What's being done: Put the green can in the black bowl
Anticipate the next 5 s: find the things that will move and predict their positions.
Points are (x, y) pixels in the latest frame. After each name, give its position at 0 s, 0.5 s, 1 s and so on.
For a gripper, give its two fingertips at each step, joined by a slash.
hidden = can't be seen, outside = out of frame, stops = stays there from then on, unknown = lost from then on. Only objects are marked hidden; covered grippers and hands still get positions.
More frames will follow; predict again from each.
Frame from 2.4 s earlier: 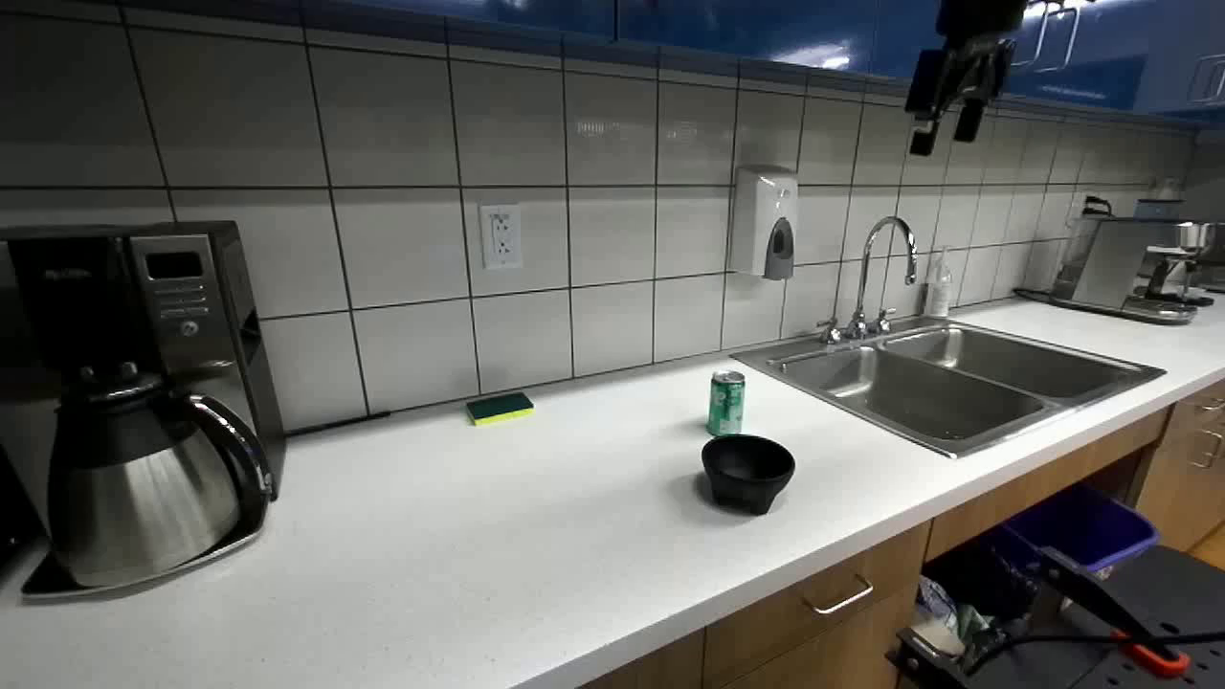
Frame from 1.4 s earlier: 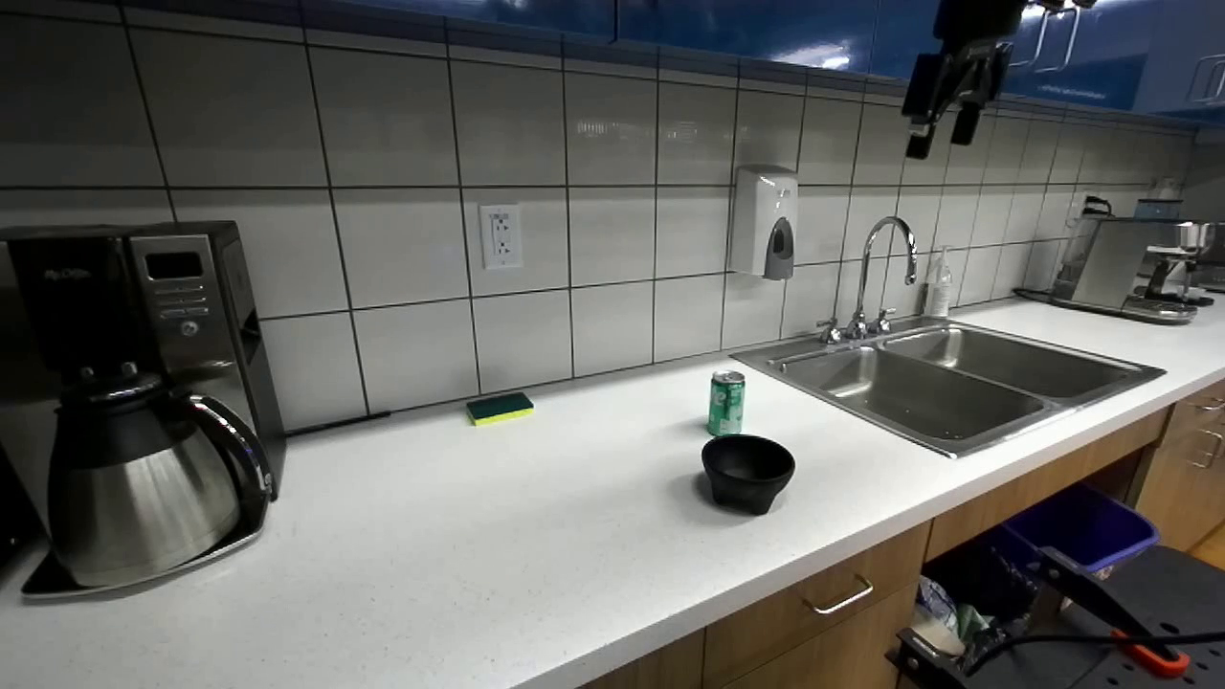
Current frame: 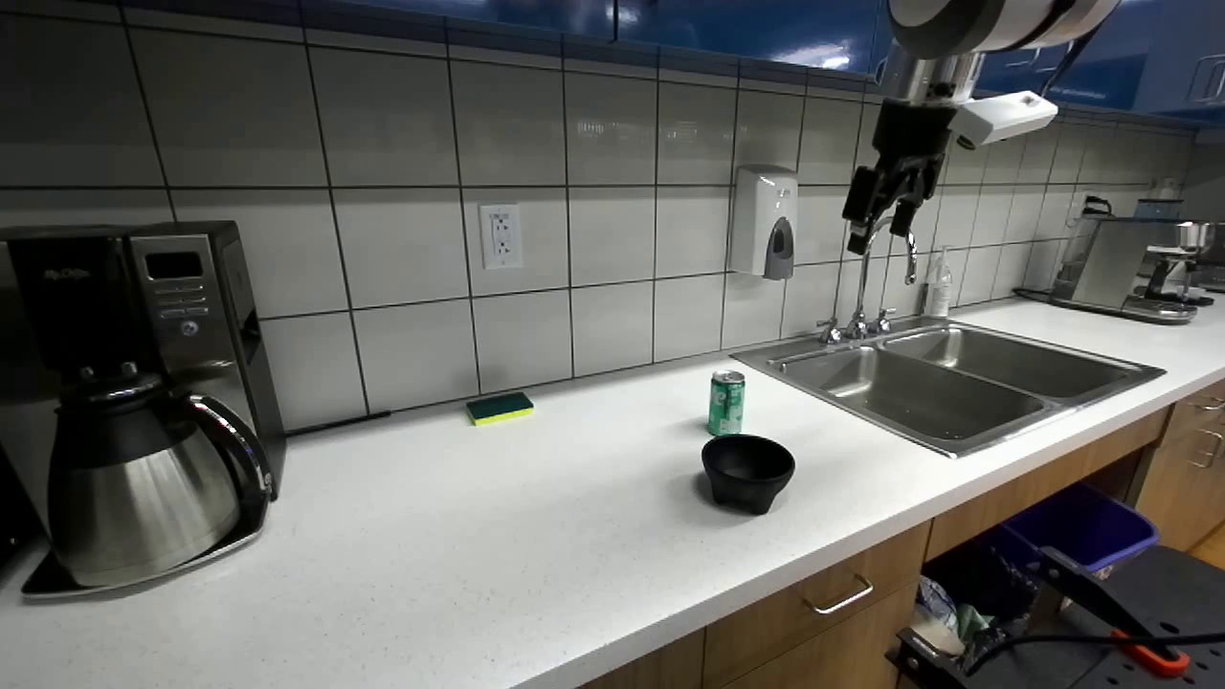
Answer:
gripper: (895, 235)/(859, 253) (866, 269)/(829, 289) (838, 300)/(800, 319) (809, 319)/(772, 338) (788, 336)/(752, 355) (778, 352)/(742, 370) (768, 367)/(732, 385) (764, 380)/(728, 398) (756, 391)/(720, 408) (750, 396)/(715, 413) (743, 402)/(718, 414)

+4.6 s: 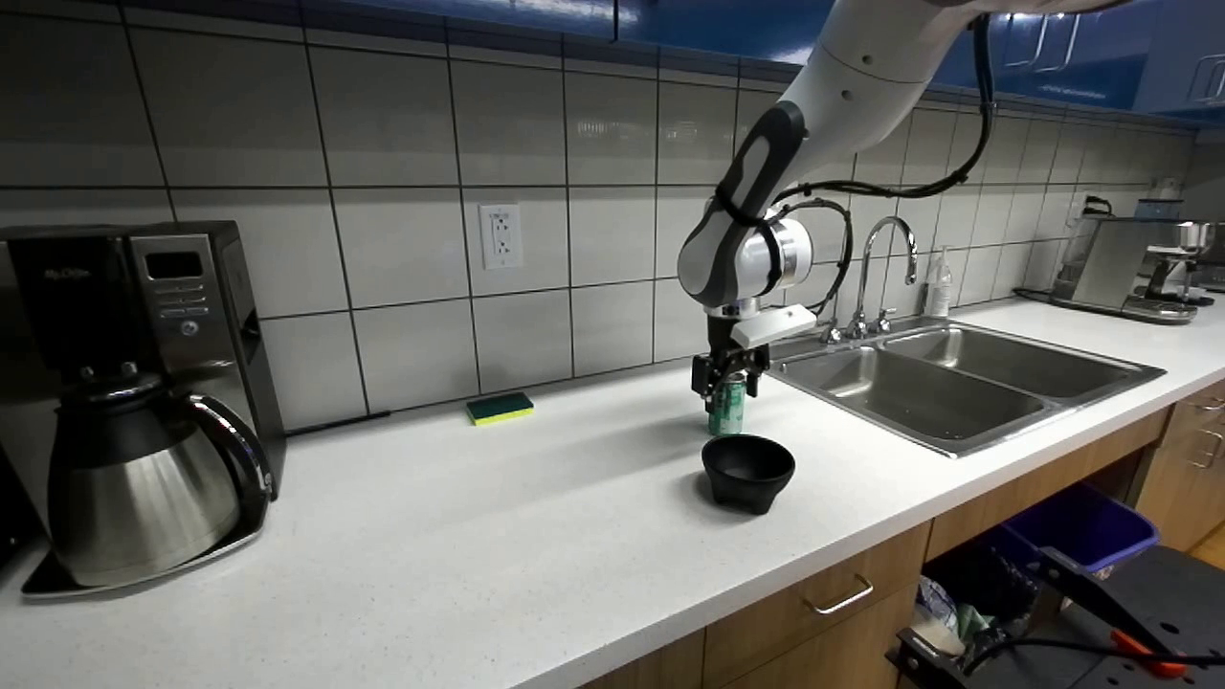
green can: (725, 404) (725, 404) (725, 402) (722, 384) (716, 376) (716, 373) (731, 371) (743, 376) (747, 394) (747, 409) (749, 426)
gripper: (750, 396)/(714, 414) (742, 402)/(718, 414) (742, 400)/(717, 412) (737, 385)/(712, 396) (731, 374)/(706, 386) (730, 373)/(705, 386) (745, 370)/(721, 384) (756, 372)/(733, 388) (760, 389)/(737, 406) (758, 402)/(736, 420) (757, 417)/(735, 436)

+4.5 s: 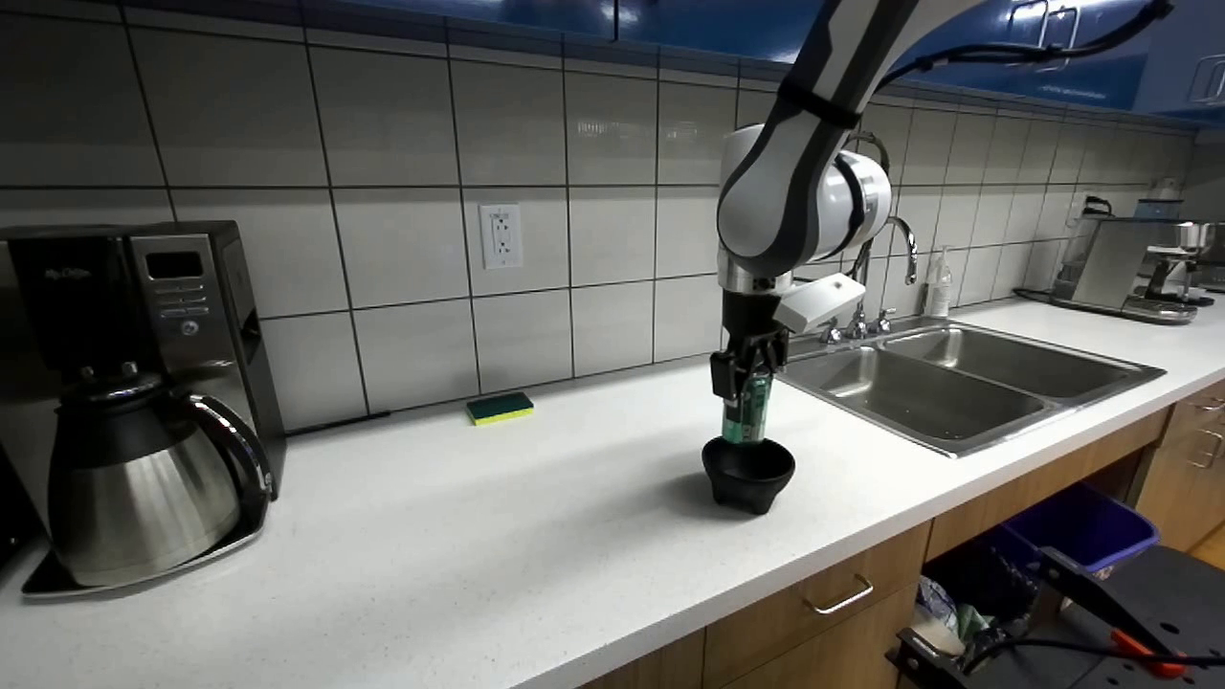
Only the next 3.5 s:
green can: (747, 408) (748, 425) (750, 442) (752, 457) stops
gripper: (759, 401)/(736, 419) (757, 415)/(735, 435) (762, 438)/(741, 459) (765, 441)/(739, 467) (763, 429)/(733, 458) (756, 399)/(726, 426) (762, 370)/(733, 398) (791, 357)/(762, 387)

